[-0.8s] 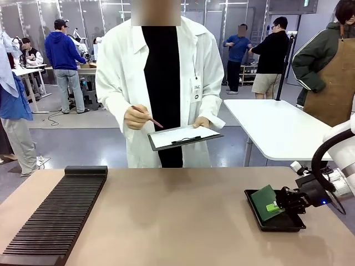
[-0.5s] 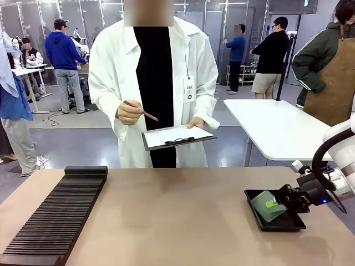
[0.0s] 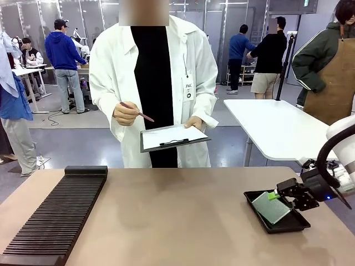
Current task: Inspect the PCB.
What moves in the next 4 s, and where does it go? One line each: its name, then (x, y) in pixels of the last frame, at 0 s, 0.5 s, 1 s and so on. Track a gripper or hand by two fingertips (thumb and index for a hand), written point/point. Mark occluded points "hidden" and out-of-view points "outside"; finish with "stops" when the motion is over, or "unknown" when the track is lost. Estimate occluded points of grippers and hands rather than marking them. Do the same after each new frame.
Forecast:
human hand on the left: (136, 109)/(138, 113) (140, 108)/(143, 113) (157, 114)/(157, 118) (174, 120)/(171, 123) (176, 122)/(172, 127) (156, 119)/(155, 129) (143, 121)/(144, 132) (138, 122)/(138, 134) (142, 123)/(142, 134)
human hand on the right: (185, 127)/(185, 133) (186, 125)/(185, 134) (193, 124)/(191, 132) (199, 123)/(196, 131) (201, 122)/(197, 131) (194, 122)/(191, 131) (183, 123)/(180, 133) (178, 124)/(175, 133) (181, 124)/(178, 134)
robot's right gripper: (282, 209)/(269, 197) (290, 202)/(275, 190) (291, 202)/(275, 190) (291, 202)/(275, 190) (291, 202)/(275, 190) (294, 194)/(284, 175) outside outside outside

